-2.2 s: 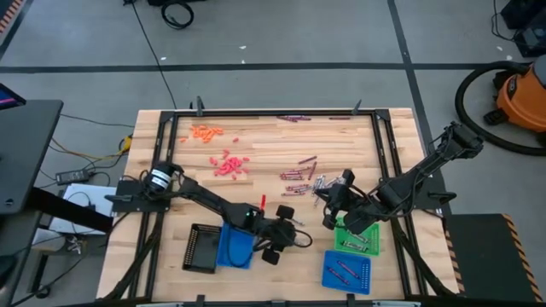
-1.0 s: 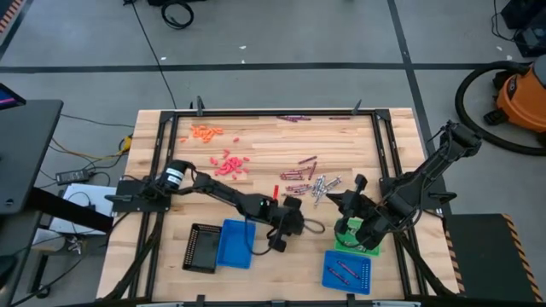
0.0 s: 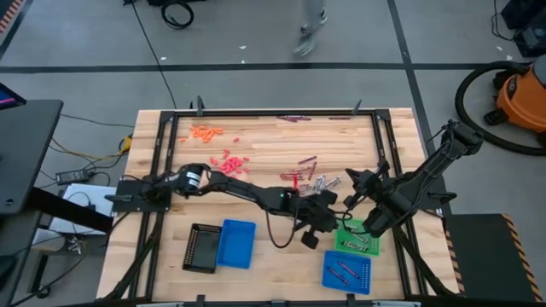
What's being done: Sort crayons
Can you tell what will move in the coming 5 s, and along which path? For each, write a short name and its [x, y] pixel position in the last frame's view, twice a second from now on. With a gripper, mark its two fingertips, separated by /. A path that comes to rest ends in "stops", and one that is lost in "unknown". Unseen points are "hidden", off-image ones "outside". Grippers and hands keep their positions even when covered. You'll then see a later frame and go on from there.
robot's left gripper: [337, 224]/[337, 225] [351, 232]/[350, 233] [356, 238]/[355, 238] [358, 235]/[354, 242] [346, 226]/[342, 233] [323, 223]/[321, 227] [300, 223]/[299, 224] [280, 218]/[279, 219] [264, 206]/[264, 208] [253, 198]/[253, 201] [255, 191]/[255, 201]
robot's right gripper: [346, 169]/[347, 169] [348, 168]/[348, 167] [348, 168]/[348, 167] [348, 168]/[348, 167] [354, 161]/[354, 161] [355, 165]/[355, 164] [343, 171]/[343, 170] [322, 183]/[322, 183] [304, 197]/[305, 194] [288, 220]/[289, 216] [291, 222]/[293, 215]

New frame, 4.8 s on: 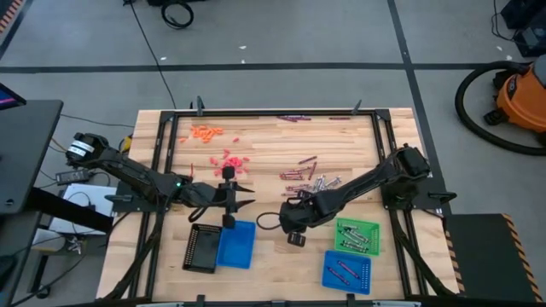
gray crayon: [303, 189] [303, 189] [303, 189] hidden hidden hidden hidden [348, 236] stops
robot's left gripper: [255, 192]/[255, 200] [255, 191]/[255, 200] [255, 191]/[255, 201] [255, 191]/[255, 201] [254, 185]/[254, 195] [254, 177]/[255, 186] [255, 170]/[257, 179] [255, 170]/[257, 180] [255, 171]/[257, 180] [254, 172]/[256, 181] [240, 167]/[242, 176]
robot's right gripper: [291, 223]/[292, 218] [290, 221]/[292, 215] [294, 220]/[294, 218] [297, 216]/[298, 215] [312, 216]/[312, 214] [348, 231]/[349, 230] [357, 238]/[358, 233] [345, 223]/[347, 217] [323, 206]/[323, 200] [320, 204]/[318, 198] [319, 205]/[316, 200]

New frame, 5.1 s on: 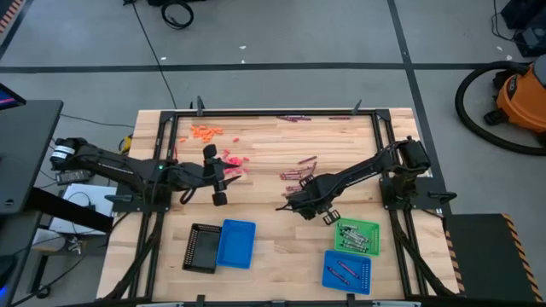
gray crayon: hidden hidden [359, 196] [368, 200] [373, 202] stops
robot's left gripper: [239, 167]/[241, 176] [238, 175]/[239, 185] [234, 179]/[234, 189] [219, 190]/[218, 201] stops
robot's right gripper: [319, 205]/[316, 200] [317, 206]/[316, 205] [294, 209]/[293, 207] [259, 224]/[258, 221] [239, 238]/[238, 236] [240, 244]/[236, 238] [279, 208]/[278, 199] [327, 199]/[329, 192] [353, 195]/[358, 190] [361, 196]/[367, 193] [364, 198]/[370, 195]

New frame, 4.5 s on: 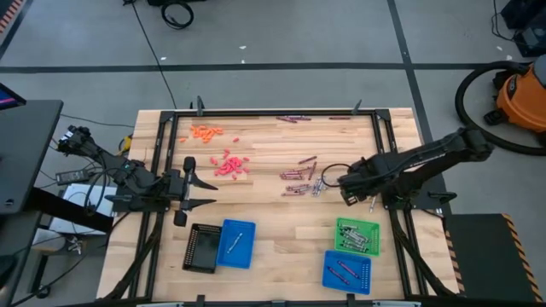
robot's right gripper: [361, 196]/[367, 193] [364, 198]/[370, 195] [366, 201]/[373, 199] [367, 206]/[373, 204] [376, 210]/[380, 205] [370, 206]/[373, 200] [376, 205]/[379, 199] [378, 209]/[381, 203] [363, 199]/[365, 193] [347, 185]/[351, 180] [340, 181]/[346, 177]

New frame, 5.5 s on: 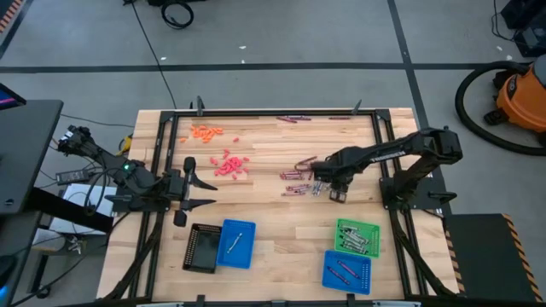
gray crayon: [316, 185] [316, 185] [316, 185] [316, 187] [316, 187] [316, 187] hidden hidden hidden [275, 217] [247, 226]
robot's left gripper: [218, 190]/[216, 201] [227, 176]/[229, 186] [233, 172]/[235, 182] [233, 172]/[235, 182] [242, 185]/[243, 195] [232, 190]/[232, 201] [230, 191]/[230, 201] [230, 190]/[230, 200] [231, 189]/[231, 199] [230, 190]/[230, 200] [226, 191]/[226, 202]
robot's right gripper: [339, 186]/[341, 178] [338, 185]/[337, 179] [341, 187]/[340, 181] [341, 189]/[338, 184] [340, 191]/[338, 186] [339, 190]/[339, 189] [335, 191]/[334, 190] [326, 188]/[326, 187] [317, 206]/[317, 205] [274, 223]/[273, 222] [246, 229]/[245, 227]

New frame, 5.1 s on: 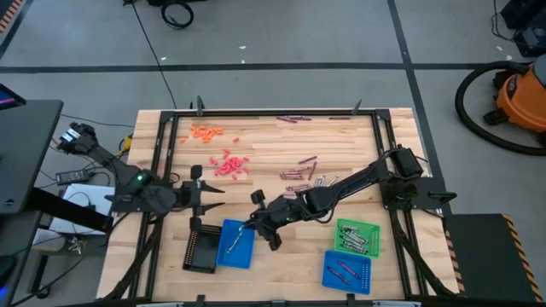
gray crayon: [241, 228] [236, 216] [231, 214] [231, 209] [230, 212] [229, 213] [230, 212] [229, 212] [229, 222] [237, 231] hidden
robot's left gripper: [225, 193]/[225, 203] [230, 200]/[230, 210] [231, 208]/[231, 218] [234, 206]/[234, 216] [238, 205]/[238, 215] [240, 205]/[240, 215] [240, 210]/[240, 211] [234, 210]/[234, 212] [230, 225]/[230, 226] [235, 237]/[235, 239] [236, 241]/[237, 243]
robot's right gripper: [243, 226]/[243, 224] [237, 216]/[237, 215] [231, 215]/[231, 214] [230, 210]/[230, 208] [230, 213]/[230, 211] [231, 215]/[231, 213] [231, 214]/[231, 209] [240, 207]/[240, 198] [264, 208]/[263, 199] [267, 211]/[267, 202] [287, 207]/[288, 199]

